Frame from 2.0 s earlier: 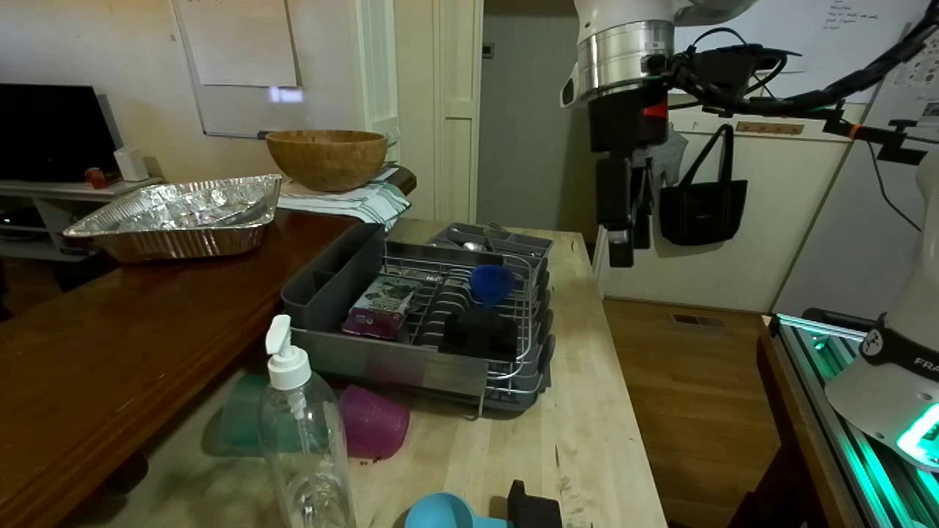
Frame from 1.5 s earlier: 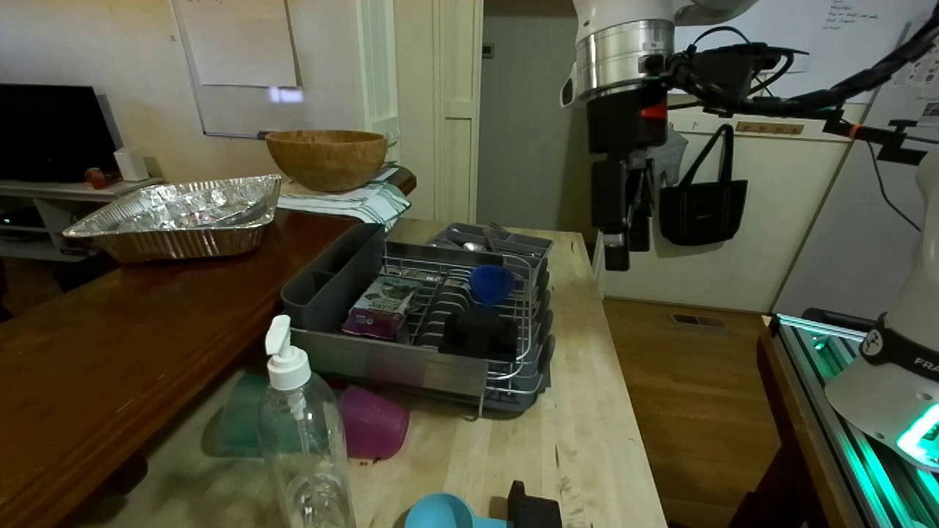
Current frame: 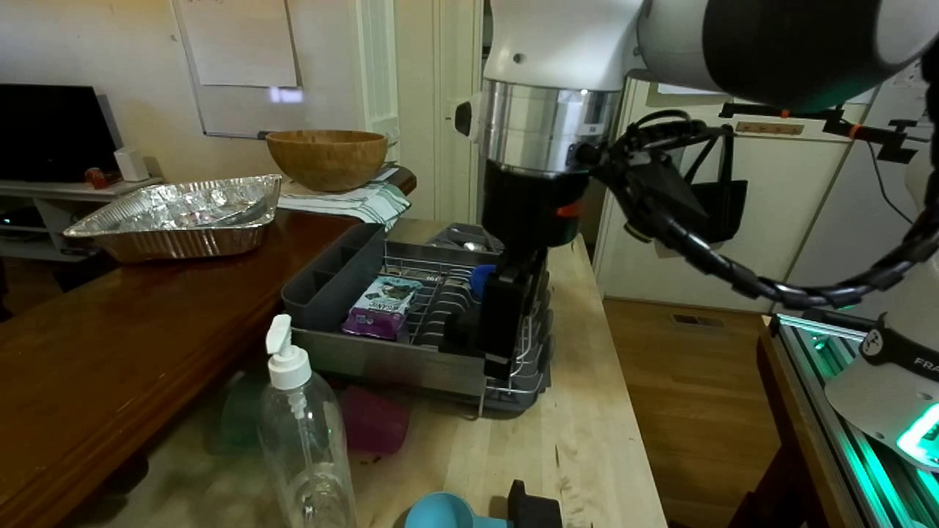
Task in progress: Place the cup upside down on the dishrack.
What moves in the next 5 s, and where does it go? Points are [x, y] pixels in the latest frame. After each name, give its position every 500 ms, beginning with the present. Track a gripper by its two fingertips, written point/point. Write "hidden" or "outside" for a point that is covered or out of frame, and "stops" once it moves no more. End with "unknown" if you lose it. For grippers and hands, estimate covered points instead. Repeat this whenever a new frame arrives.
clear pump bottle: [305, 447] [305, 447] [305, 447] [305, 447] [305, 447] [305, 447] [305, 447] [296, 449] [291, 451] [286, 453] [279, 456]
gripper: [517, 313]/[497, 371] [469, 327]/[447, 388] [454, 358]/[425, 427] [451, 358]/[425, 424] [437, 379]/[409, 447] [430, 389]/[399, 457] [411, 383]/[378, 446] [403, 390]/[369, 453] [398, 396]/[364, 459] [393, 408]/[368, 454] [391, 406]/[363, 456]

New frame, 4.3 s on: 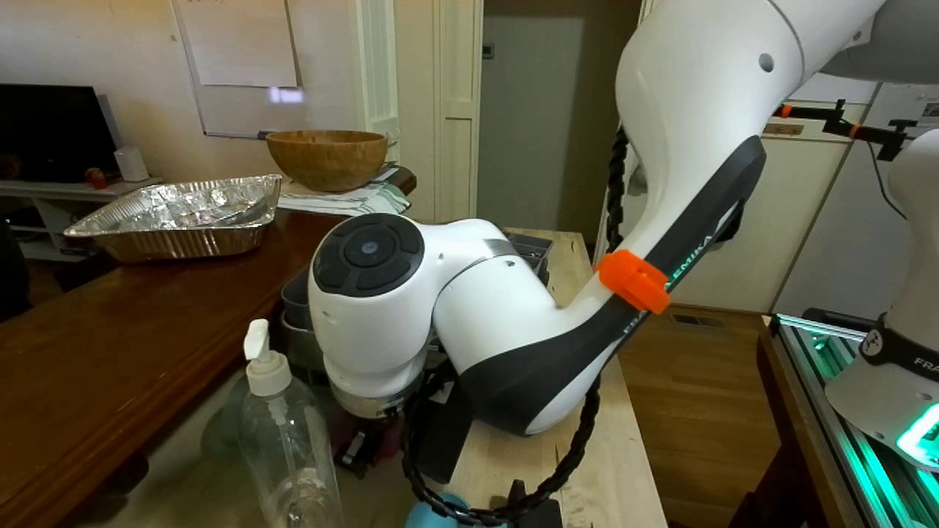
magenta plastic cup: [368, 425] [362, 426] [377, 393] [404, 343] [431, 293] [496, 248] [544, 227] [557, 225] [552, 222] [547, 219] [510, 223]
gripper: [394, 408]/[368, 457] [390, 410]/[364, 458] [415, 370]/[389, 419] [429, 345]/[407, 394] [454, 288]/[434, 325] [528, 235]/[511, 261] [569, 226]/[552, 248] [580, 224]/[563, 243] [579, 225]/[563, 244] [577, 222]/[560, 241] [534, 218]/[517, 237]

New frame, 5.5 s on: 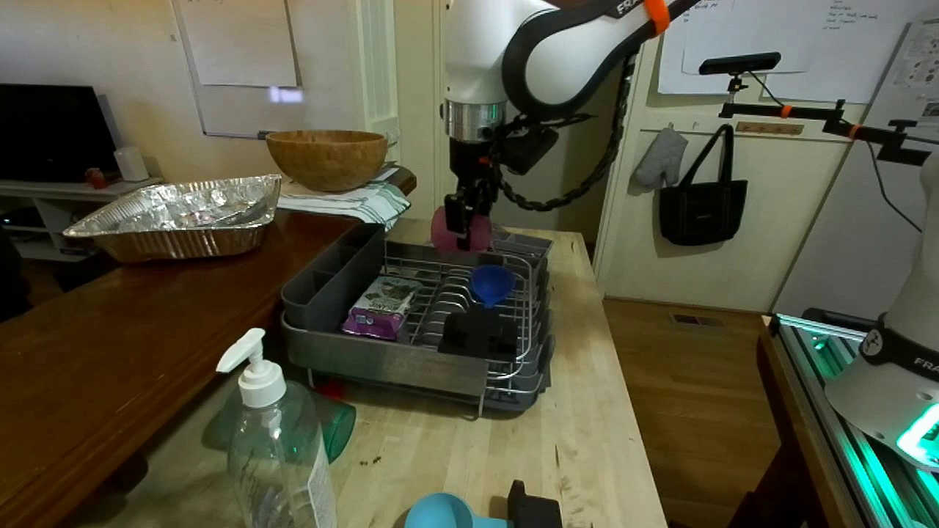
magenta plastic cup: [461, 230] [449, 243] [437, 255] [425, 267] stops
gripper: [481, 229]/[465, 247] [457, 241]/[443, 260] [438, 252]/[427, 268] [443, 260]/[432, 278] [433, 228]/[419, 250] [429, 190]/[415, 210] [445, 188]/[431, 208] [445, 212]/[427, 231] [466, 244]/[453, 266] [473, 238]/[462, 262] [449, 252]/[438, 277]

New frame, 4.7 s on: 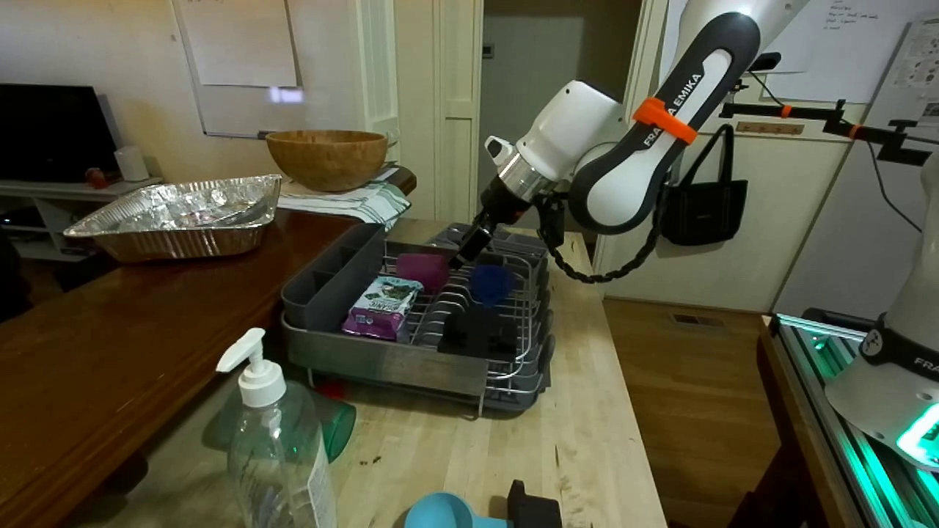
magenta plastic cup: [421, 271] [421, 271] [421, 271] [421, 271] [421, 271] [421, 271] [421, 271] [420, 270] [407, 247] [411, 220] [425, 221]
gripper: [464, 242]/[453, 267] [445, 247]/[433, 271] [444, 245]/[432, 269] [443, 247]/[431, 272] [440, 252]/[428, 276] [446, 247]/[434, 271] [445, 255]/[434, 280] [441, 263]/[433, 281] [425, 229]/[419, 248] [430, 205]/[434, 223] [443, 198]/[452, 216]

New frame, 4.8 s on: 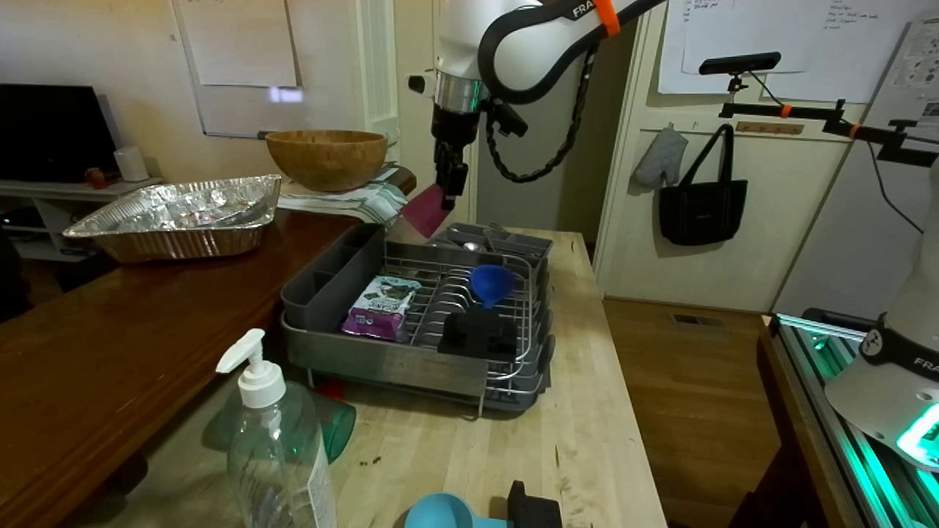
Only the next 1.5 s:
magenta plastic cup: [427, 210] [423, 237] [417, 261] [396, 260]
gripper: [440, 190]/[447, 208] [442, 221]/[455, 239] [426, 228]/[446, 253] [404, 210]/[419, 241]

